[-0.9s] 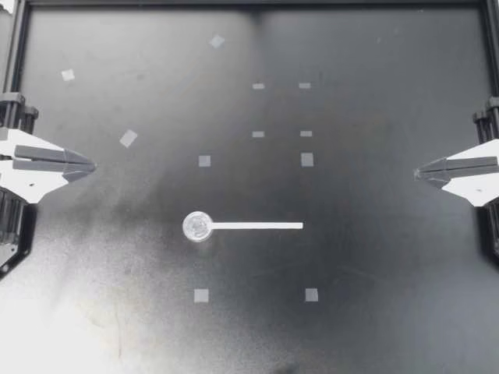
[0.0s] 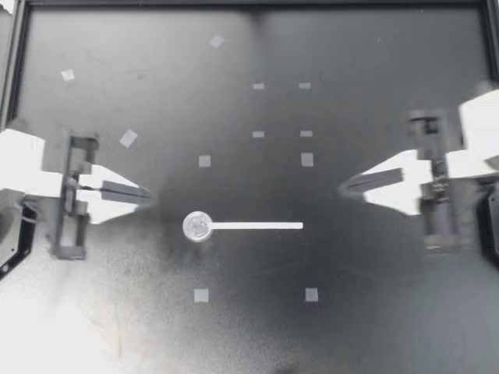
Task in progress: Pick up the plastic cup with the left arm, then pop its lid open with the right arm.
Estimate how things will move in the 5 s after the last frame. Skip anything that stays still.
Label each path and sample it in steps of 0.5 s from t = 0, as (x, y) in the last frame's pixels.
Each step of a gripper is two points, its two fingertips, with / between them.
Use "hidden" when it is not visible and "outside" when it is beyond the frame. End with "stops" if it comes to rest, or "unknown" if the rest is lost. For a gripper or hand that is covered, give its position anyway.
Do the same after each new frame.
clear plastic cup: (198, 226) (198, 226) (198, 226) (198, 226) (198, 225) (199, 224) (201, 220) (204, 215) (204, 209) (202, 202) (200, 197)
clear round plastic lid: (197, 226) (197, 226) (197, 226) (197, 226) (199, 225) (205, 222) (208, 218) (211, 213) (210, 207) (205, 200) (201, 195)
robot's left gripper: (146, 195)/(146, 196) (153, 191)/(151, 229) (164, 200)/(164, 234) (178, 205)/(179, 238) (180, 205)/(181, 238) (188, 206)/(189, 239) (193, 207)/(194, 239) (196, 215)/(197, 230) (188, 183)/(189, 202) (192, 186)/(192, 205) (192, 187)/(192, 206)
robot's right gripper: (359, 182)/(359, 182) (265, 209)/(265, 209) (226, 218)/(226, 218) (219, 214)/(219, 214) (209, 214)/(209, 214) (216, 216)/(216, 216) (216, 216)/(216, 216) (233, 214)/(234, 212) (257, 201)/(264, 175) (248, 195)/(242, 179) (232, 204)/(226, 186)

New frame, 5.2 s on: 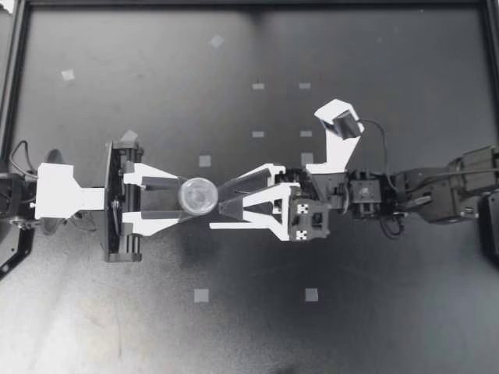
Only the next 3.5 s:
clear round plastic lid: (199, 195) (168, 329) (167, 333) stops
robot's right gripper: (234, 207)/(225, 187) (257, 185)/(245, 145) (257, 223)/(249, 165) stops

